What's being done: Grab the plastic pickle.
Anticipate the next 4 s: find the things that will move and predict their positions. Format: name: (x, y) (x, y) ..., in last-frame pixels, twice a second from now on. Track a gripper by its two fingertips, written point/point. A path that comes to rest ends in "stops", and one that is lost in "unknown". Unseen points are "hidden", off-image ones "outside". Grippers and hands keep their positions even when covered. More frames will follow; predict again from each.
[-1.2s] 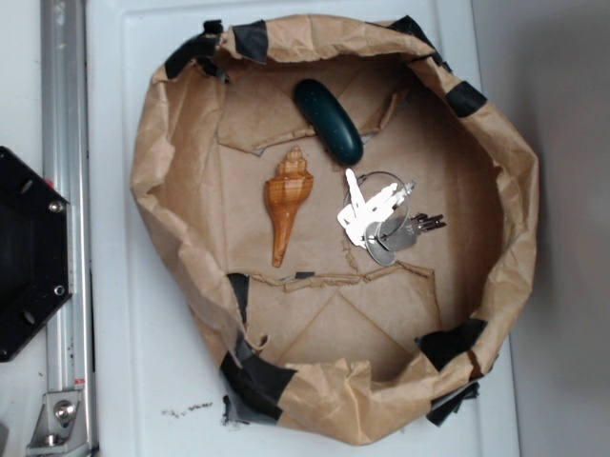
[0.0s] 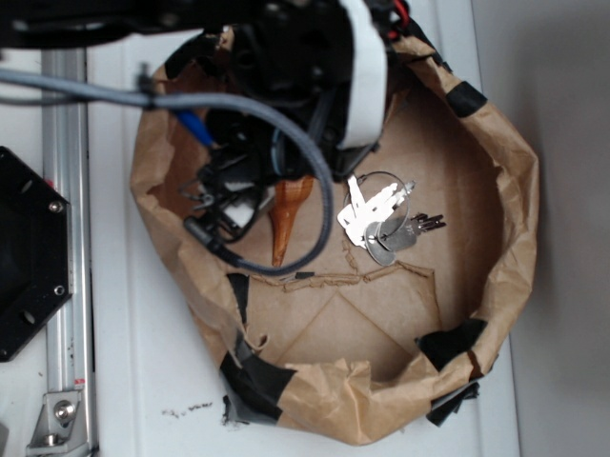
dark green plastic pickle: hidden hidden hidden (329, 122) (330, 123) (333, 129) (328, 140) (313, 137) (298, 133)
black robot gripper: (278, 150)/(351, 124) (284, 141)/(353, 115) (290, 131)/(356, 105) (295, 121)/(359, 96) (299, 116)/(353, 94) (305, 118)/(344, 101) (305, 136)/(333, 117) (291, 149)/(299, 118) (278, 162)/(265, 120)

